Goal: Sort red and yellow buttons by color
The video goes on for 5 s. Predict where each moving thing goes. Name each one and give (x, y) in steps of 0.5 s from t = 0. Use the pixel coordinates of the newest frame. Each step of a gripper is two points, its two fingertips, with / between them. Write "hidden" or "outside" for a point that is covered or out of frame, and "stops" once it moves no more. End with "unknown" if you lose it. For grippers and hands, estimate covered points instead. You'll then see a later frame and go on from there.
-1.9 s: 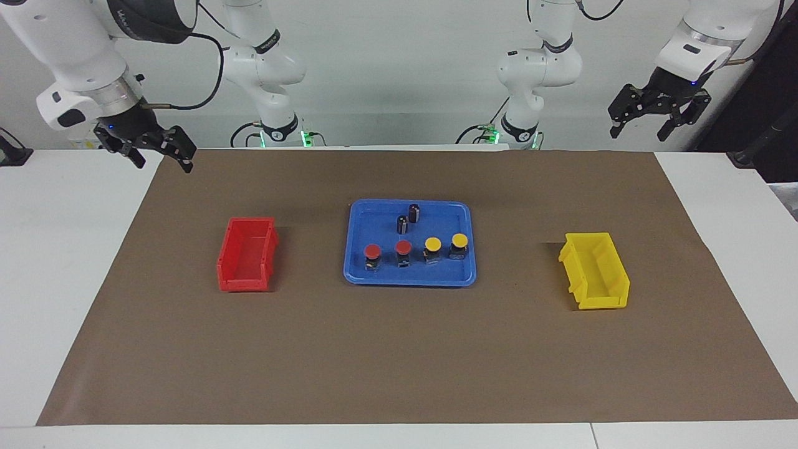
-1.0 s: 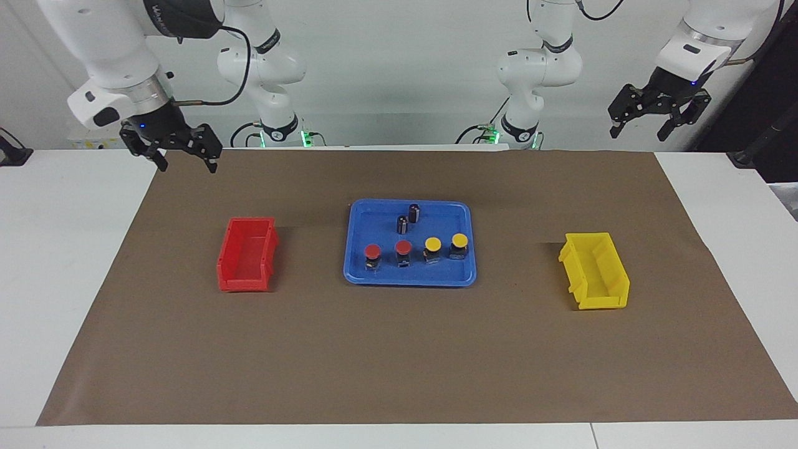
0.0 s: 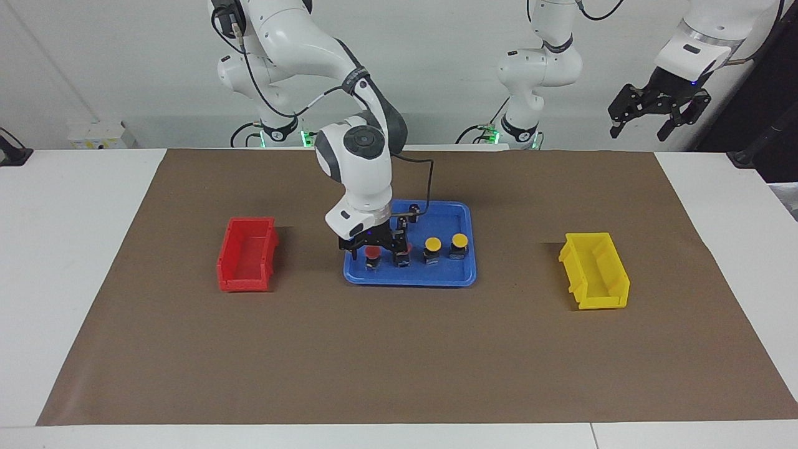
red button: (372, 257) (372, 257) (372, 257) (372, 256) (349, 249) (283, 238) (244, 237) (248, 238) stops
yellow button: (459, 246) (459, 246) (459, 246) (459, 246) (459, 246) (459, 246) (459, 246) (459, 246) (459, 246) (465, 240) (523, 234)
robot's left gripper: (616, 135)/(661, 137) (616, 135)/(660, 137) (610, 134)/(654, 137) (612, 128)/(656, 130) (592, 154)/(634, 154) (500, 209)/(538, 207) (456, 230)/(489, 228) (448, 238)/(480, 236) (448, 246)/(469, 245) (453, 244)/(468, 242) (513, 228)/(529, 226)
robot's right gripper: (356, 259)/(392, 260) (354, 259)/(387, 261) (356, 260)/(385, 262) (361, 260)/(381, 260) (351, 254)/(367, 254) (239, 231)/(257, 230) (232, 241)/(248, 239) (243, 244)/(258, 242) (236, 238)/(260, 236) (242, 233)/(271, 229) (354, 242)/(384, 241)

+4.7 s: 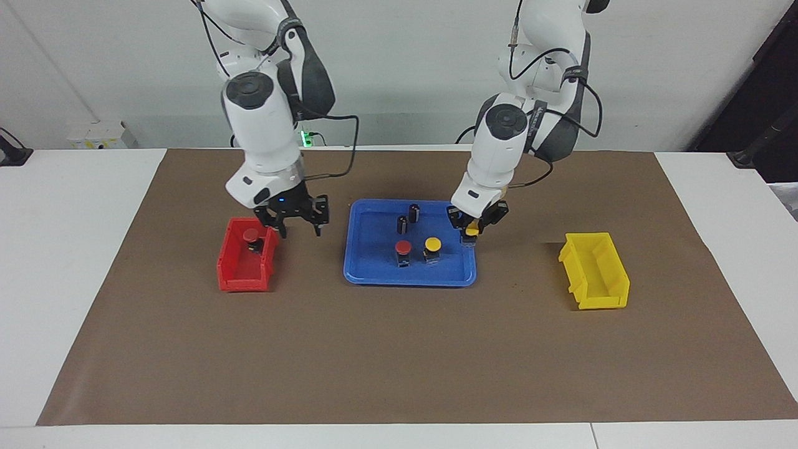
red button: (403, 253) (403, 253) (403, 253) (399, 253) (367, 254) (281, 253) (231, 254) (241, 258) (245, 262) stops
yellow button: (470, 234) (547, 233) (605, 241) (602, 253) (594, 254) stops
robot's left gripper: (459, 237)/(474, 235) (546, 231)/(562, 229) (605, 239)/(621, 237) (598, 252)/(613, 251) (587, 254)/(601, 252) (586, 254)/(601, 253) (591, 252)/(617, 251) (619, 189)/(662, 188) (618, 184)/(661, 183) (506, 221)/(544, 218) (425, 243)/(460, 238)
robot's right gripper: (277, 236)/(308, 234) (374, 247)/(403, 246) (388, 253)/(416, 252) (393, 253)/(415, 252) (375, 254)/(391, 255) (225, 244)/(244, 242) (226, 254)/(243, 251) (233, 256)/(249, 253) (236, 263)/(255, 260) (220, 252)/(250, 247) (179, 205)/(224, 198)

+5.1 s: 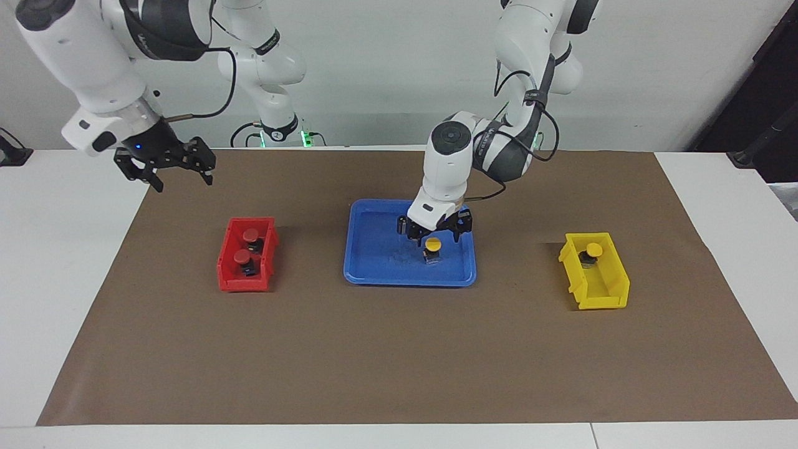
yellow button: (431, 249) (432, 251) (458, 254) (568, 257) (608, 268) (606, 276) (603, 280) stops
robot's left gripper: (420, 246)/(454, 241) (420, 250)/(448, 244) (441, 255)/(456, 250) (569, 252)/(586, 249) (620, 263)/(638, 264) (600, 272)/(617, 273) (600, 277)/(616, 278) (598, 279)/(615, 280) (596, 280)/(617, 281) (596, 279)/(621, 280) (598, 253)/(638, 255)
robot's right gripper: (161, 187)/(207, 181) (134, 170)/(181, 167) (138, 172)/(185, 169) stops

